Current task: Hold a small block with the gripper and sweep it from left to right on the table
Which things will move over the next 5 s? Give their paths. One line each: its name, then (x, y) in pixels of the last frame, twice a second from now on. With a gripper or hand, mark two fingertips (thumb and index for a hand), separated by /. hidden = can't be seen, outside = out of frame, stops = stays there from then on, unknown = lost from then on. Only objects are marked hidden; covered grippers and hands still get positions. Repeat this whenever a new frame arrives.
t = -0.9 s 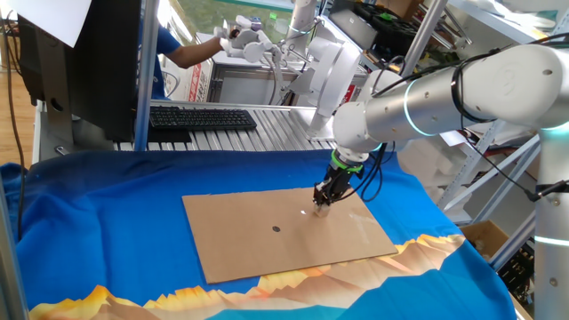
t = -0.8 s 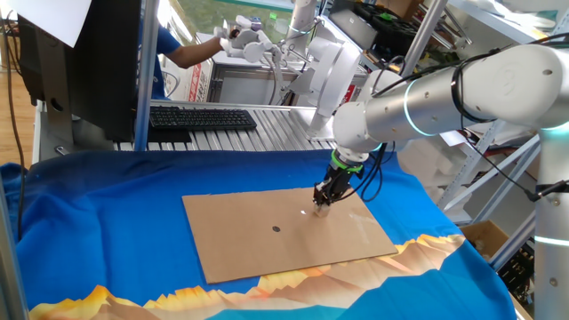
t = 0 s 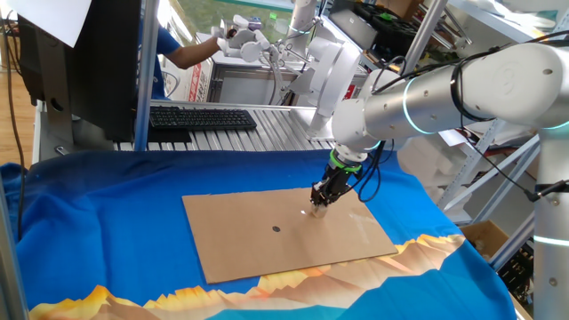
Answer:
small wooden block: (319, 211) (317, 211) (313, 212) (310, 213) (307, 214) (304, 215) (301, 217) (298, 219) (295, 221) stops
black robot gripper: (314, 211)/(323, 207) (312, 211)/(321, 207) (308, 212)/(317, 208) (305, 214)/(314, 209) (302, 215)/(311, 210) (299, 216)/(308, 212) (295, 217)/(306, 213) (292, 219)/(303, 215) (289, 222)/(301, 218) (285, 223)/(302, 222) (279, 222)/(307, 223)
human hand on the right: (229, 33)/(235, 32) (226, 33)/(232, 32) (222, 33)/(229, 32) (219, 33)/(226, 32) (217, 34)/(223, 32) (214, 35)/(220, 33) (211, 35)/(217, 33) (208, 36)/(214, 34) stops

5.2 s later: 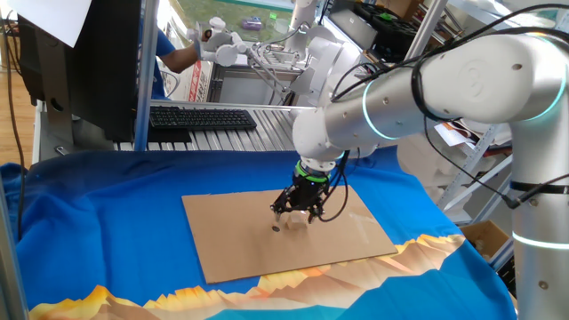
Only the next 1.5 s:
black robot gripper: (276, 220)/(309, 222) (280, 215)/(315, 218) (289, 212)/(322, 215) (297, 210)/(327, 212)
human hand on the right: (204, 36)/(210, 33) (206, 30)/(212, 28) (214, 26)/(218, 22) (220, 23)/(223, 18)

